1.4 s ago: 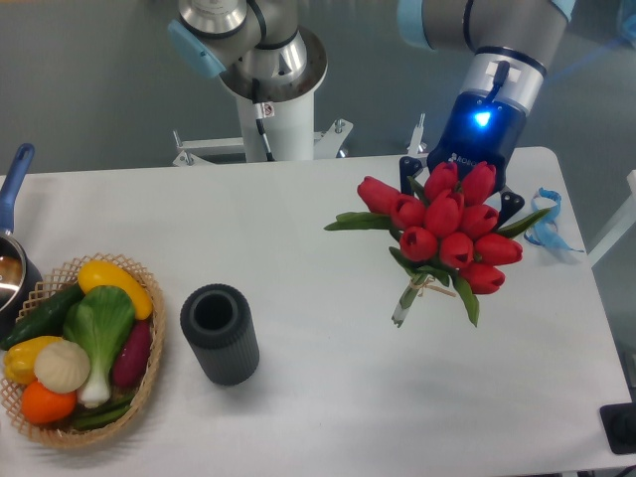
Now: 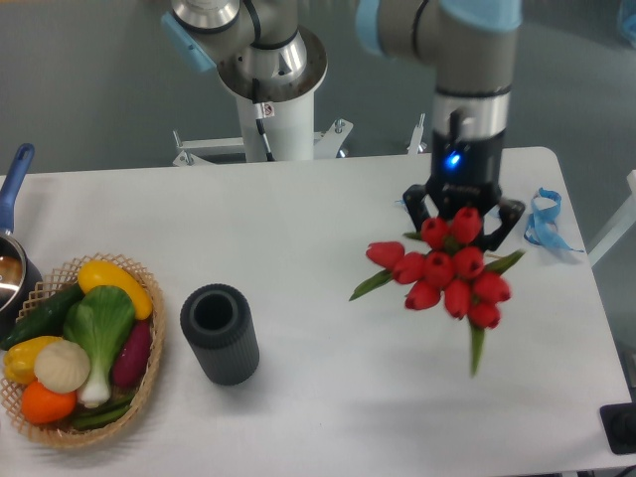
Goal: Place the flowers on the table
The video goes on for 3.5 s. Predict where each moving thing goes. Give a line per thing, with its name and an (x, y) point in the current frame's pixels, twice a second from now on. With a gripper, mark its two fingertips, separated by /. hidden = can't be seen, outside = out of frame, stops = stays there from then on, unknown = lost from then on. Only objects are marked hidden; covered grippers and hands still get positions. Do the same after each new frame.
red tulip bouquet: (447, 271) (431, 300) (414, 329) (410, 342) stops
gripper: (472, 274)/(443, 268) (444, 292)/(422, 281) (437, 322)/(419, 309) (432, 338)/(414, 324) (445, 347)/(400, 315) (500, 282)/(445, 254) (521, 193)/(474, 158) (527, 147)/(490, 113)

